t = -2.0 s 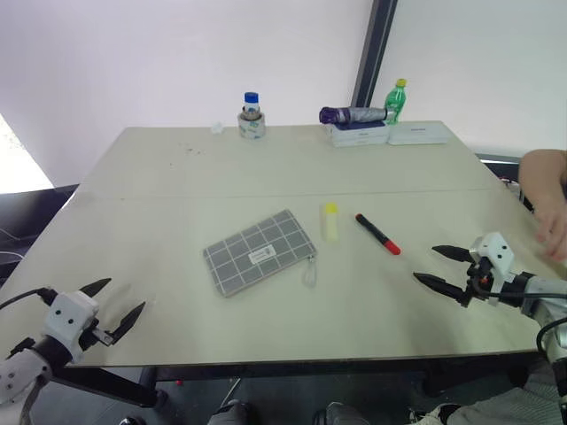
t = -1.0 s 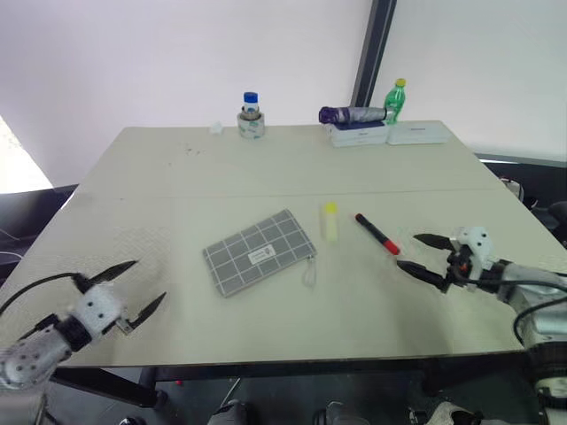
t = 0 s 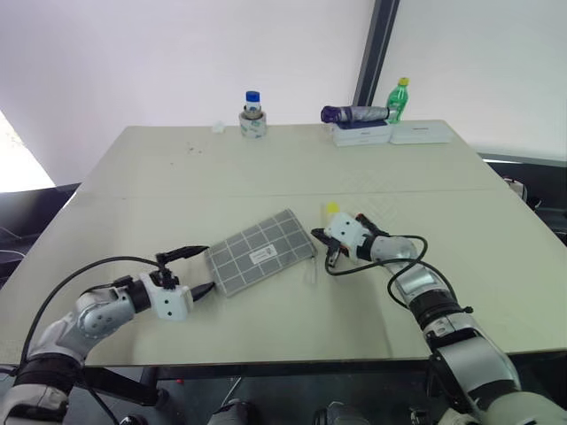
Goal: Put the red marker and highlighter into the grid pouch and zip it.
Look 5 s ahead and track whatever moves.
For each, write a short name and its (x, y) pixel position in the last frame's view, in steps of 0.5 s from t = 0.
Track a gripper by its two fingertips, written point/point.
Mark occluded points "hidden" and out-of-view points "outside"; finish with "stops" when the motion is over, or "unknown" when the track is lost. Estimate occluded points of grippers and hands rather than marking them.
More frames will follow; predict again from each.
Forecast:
gray grid pouch: (260, 252) (265, 251) (264, 251) (260, 249) (255, 247) (250, 244) (246, 243) (247, 243) (247, 242) (249, 239) (252, 237)
left gripper: (209, 247)/(215, 282) (220, 248)/(223, 283) (221, 255)/(225, 290) (232, 259)/(234, 285) (237, 267)/(237, 278) (235, 265)/(234, 273) (232, 264)/(232, 272) (234, 267)/(235, 273) (237, 267)/(239, 273) (239, 261)/(241, 267) (240, 254)/(242, 260)
right gripper: (315, 232)/(311, 232) (310, 231)/(303, 233) (315, 224)/(308, 227) (319, 227)/(305, 234) (315, 227)/(303, 233) (313, 229)/(301, 236) (319, 242)/(301, 261) (301, 247)/(286, 260) (281, 254)/(277, 259) (283, 254)/(276, 268) (293, 249)/(283, 275)

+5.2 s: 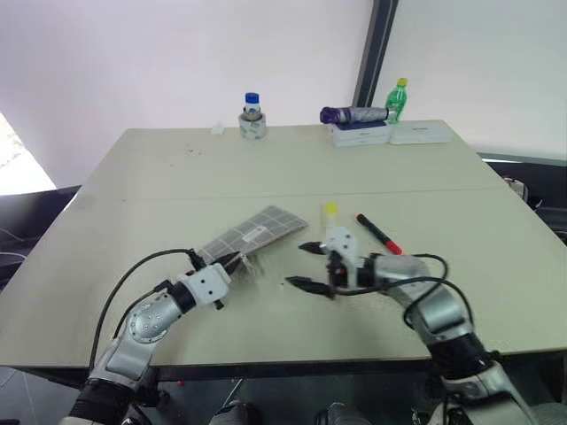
gray grid pouch: (252, 236) (247, 235) (245, 236) (247, 235) (249, 234) (256, 239) (264, 247) (260, 245) stops
yellow highlighter: (330, 222) (330, 222) (330, 222) (313, 228) (301, 239) (287, 250) (276, 257) hidden hidden hidden hidden
left gripper: (240, 251)/(242, 258) (236, 250)/(239, 256) (236, 251)/(238, 257) (236, 250)/(239, 256) (238, 249)/(240, 255) (245, 255)/(246, 262) (254, 263)/(252, 272) (247, 260)/(245, 269) (239, 257)/(238, 265) (240, 261)/(239, 269) (244, 263)/(242, 271)
right gripper: (298, 247)/(285, 278) (322, 234)/(309, 252) (325, 232)/(316, 237) (329, 235)/(319, 243) (322, 244)/(312, 254) (305, 249)/(298, 262) (290, 250)/(287, 266) (315, 245)/(304, 267) (340, 240)/(321, 268) (378, 241)/(356, 255) (385, 239)/(373, 246)

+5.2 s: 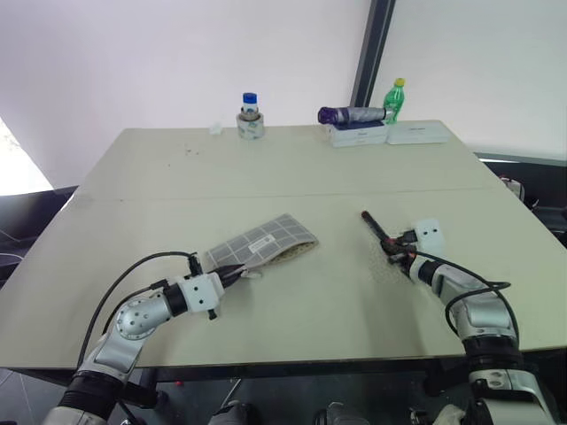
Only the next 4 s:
gray grid pouch: (260, 244) (263, 244) (267, 244) (269, 247) (272, 246) (281, 242) (285, 242) (286, 242) (280, 249)
red and black marker: (379, 231) (346, 245) (315, 258) (283, 258) hidden hidden hidden hidden hidden
left gripper: (245, 264)/(244, 272) (247, 262)/(245, 270) (249, 260)/(248, 269) (254, 263)/(252, 272) (255, 262)/(253, 271) (264, 256)/(263, 264) (268, 255)/(267, 263) (269, 256)/(268, 264) (259, 263)/(257, 271)
right gripper: (388, 238)/(380, 243) (356, 248)/(349, 255) (325, 256)/(319, 267) (292, 254)/(287, 266) (305, 242)/(297, 270) (284, 266)/(269, 287) (273, 263)/(257, 280) (265, 266)/(261, 271) (319, 261)/(315, 267)

